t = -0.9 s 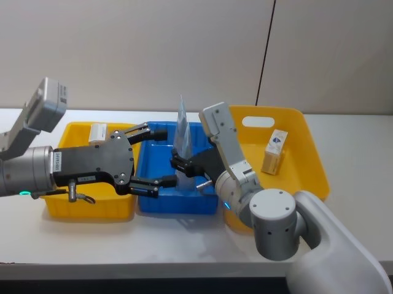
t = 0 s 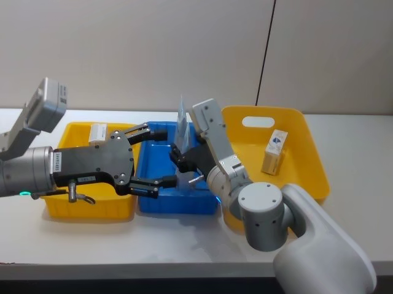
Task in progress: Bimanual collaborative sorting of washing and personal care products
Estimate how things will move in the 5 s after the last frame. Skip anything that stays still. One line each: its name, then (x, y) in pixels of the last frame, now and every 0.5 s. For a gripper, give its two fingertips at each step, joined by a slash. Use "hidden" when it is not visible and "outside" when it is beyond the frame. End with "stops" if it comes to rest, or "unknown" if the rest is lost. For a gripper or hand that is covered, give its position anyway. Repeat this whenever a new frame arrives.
pale blue squeeze tube: (185, 161) (183, 157) (183, 148) (183, 140) (199, 119) (225, 89) (258, 85) (272, 103) (279, 130) (291, 160) (301, 184)
robot's right gripper: (173, 144)/(196, 133) (176, 141)/(184, 138) (181, 139)/(182, 138) (185, 125)/(186, 125) (191, 94)/(192, 93) (224, 60)/(225, 59) (272, 58)/(274, 58) (283, 80)/(284, 79) (271, 100)/(279, 97) (269, 99)/(294, 92) (272, 94)/(311, 84)

